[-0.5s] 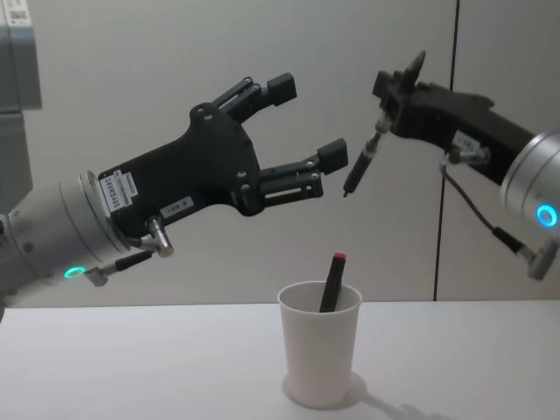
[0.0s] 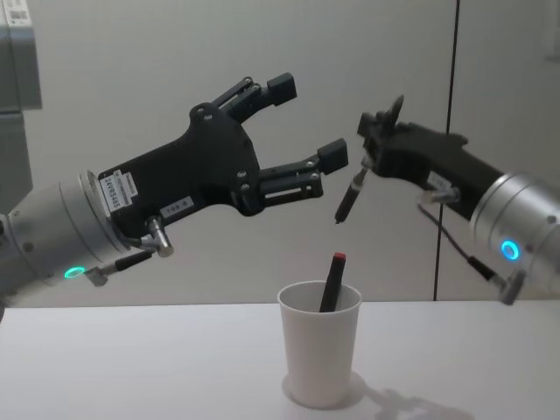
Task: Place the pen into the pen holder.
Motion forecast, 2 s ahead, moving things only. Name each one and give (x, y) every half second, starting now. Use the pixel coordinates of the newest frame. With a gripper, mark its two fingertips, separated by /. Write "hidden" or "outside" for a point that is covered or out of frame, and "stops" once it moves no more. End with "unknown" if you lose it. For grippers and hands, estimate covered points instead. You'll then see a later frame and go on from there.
black and silver pen: (369, 159) (342, 216) (330, 306) (338, 308) (342, 310)
right gripper: (367, 123)/(383, 118) (339, 167)/(354, 161) (312, 201)/(339, 192) (299, 207)/(348, 197) (291, 211)/(353, 199)

